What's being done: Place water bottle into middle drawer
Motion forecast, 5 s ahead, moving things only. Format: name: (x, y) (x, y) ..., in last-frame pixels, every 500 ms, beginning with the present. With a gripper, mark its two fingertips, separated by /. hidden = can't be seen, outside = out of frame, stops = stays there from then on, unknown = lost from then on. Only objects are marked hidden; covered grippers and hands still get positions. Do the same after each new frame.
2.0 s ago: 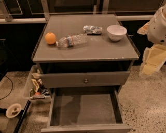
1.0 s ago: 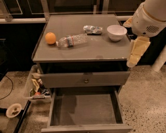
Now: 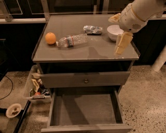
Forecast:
robot gripper: (109, 20)/(116, 56) (105, 21)/(112, 55) (99, 22)/(108, 55) (92, 22)/(103, 53) (86, 19)/(96, 49) (81, 18)/(90, 46) (77, 19)/(84, 44) (75, 22)/(81, 46) (74, 25)/(79, 48) (75, 29)/(78, 50) (75, 33)/(78, 50)

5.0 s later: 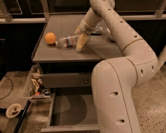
clear plastic water bottle: (72, 41) (71, 41) (71, 41) (72, 41) (75, 37) (81, 35) (88, 39) (97, 58) (99, 72) (98, 81) (96, 86)
robot gripper: (75, 33)/(78, 50) (75, 35)/(76, 48) (76, 35)/(76, 47) (76, 35)/(77, 47) (80, 31)/(80, 44) (86, 29)/(86, 44) (94, 34)/(92, 49) (104, 54)/(101, 68) (105, 68)/(102, 81) (104, 76)/(101, 90) (102, 82)/(100, 94)

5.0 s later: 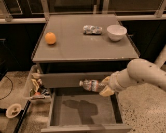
clear plastic water bottle: (96, 86) (95, 89) (95, 93) (94, 95) (93, 97) (92, 98) (89, 101) (87, 103) stops
robot gripper: (102, 82)/(100, 94) (101, 86)/(99, 97) (100, 89)/(99, 100) (99, 92)/(98, 102) (98, 94)/(96, 104) (96, 95)/(94, 105) (93, 97)/(91, 107) (92, 99)/(90, 109) (91, 100)/(90, 110) (92, 99)/(90, 112) (92, 98)/(91, 114)

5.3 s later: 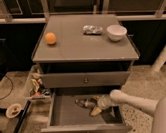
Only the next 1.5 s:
robot gripper: (92, 97)/(91, 115) (97, 95)/(95, 119) (104, 95)/(101, 123) (108, 95)/(106, 125)

